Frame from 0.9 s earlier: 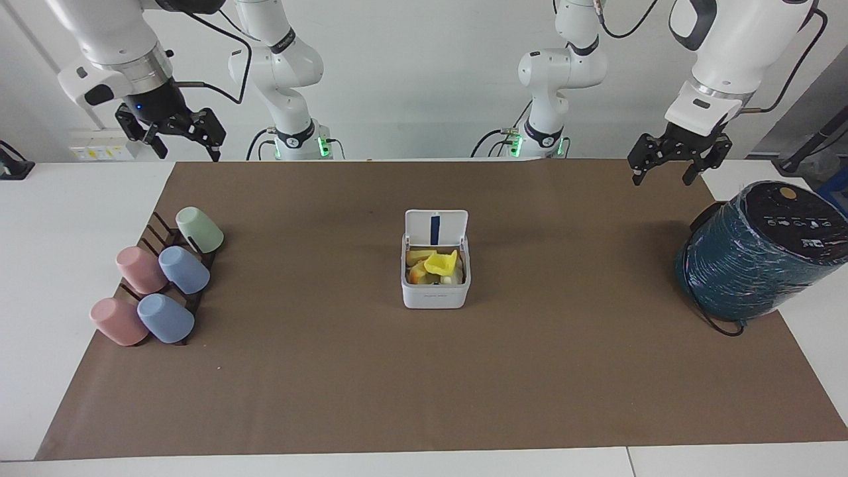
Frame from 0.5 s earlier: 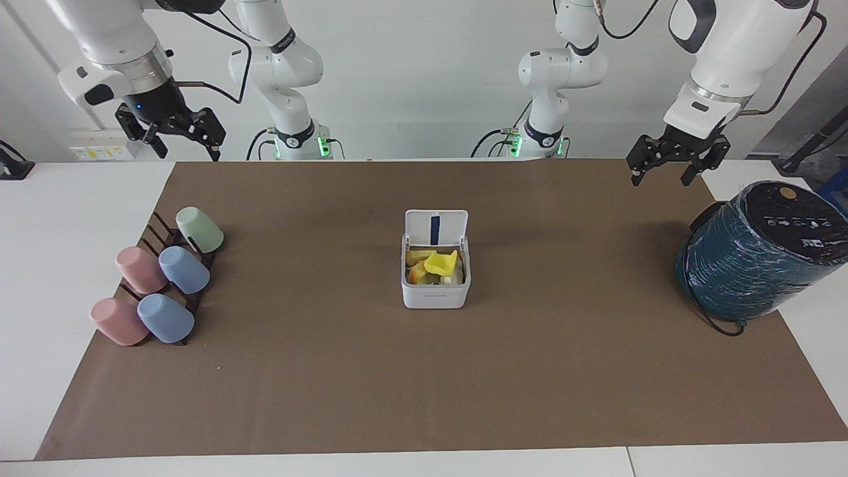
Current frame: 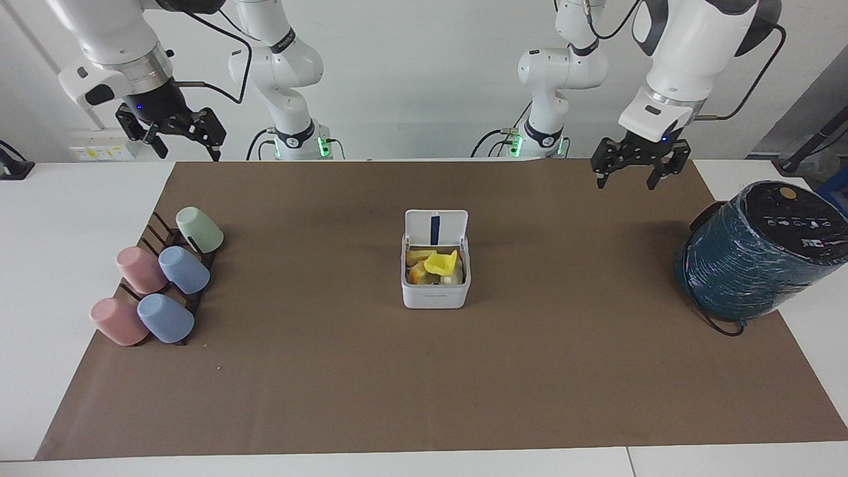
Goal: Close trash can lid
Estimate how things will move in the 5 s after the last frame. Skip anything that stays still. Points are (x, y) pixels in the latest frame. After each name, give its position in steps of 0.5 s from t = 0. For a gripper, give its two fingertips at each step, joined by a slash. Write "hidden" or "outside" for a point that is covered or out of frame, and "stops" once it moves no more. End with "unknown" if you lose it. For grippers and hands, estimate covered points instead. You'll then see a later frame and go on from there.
white trash can lid: (436, 228) (436, 228) (436, 228) (435, 233) (435, 247) (435, 258) stops
robot's left gripper: (601, 185)/(647, 186) (509, 184)/(548, 184) (477, 186)/(479, 186) (456, 220)/(457, 220) (457, 255)/(458, 255) (449, 269)/(450, 269) (440, 274)/(441, 274) (432, 278)/(433, 278) (477, 229)/(497, 226) (560, 215)/(601, 210) (626, 201)/(669, 197)

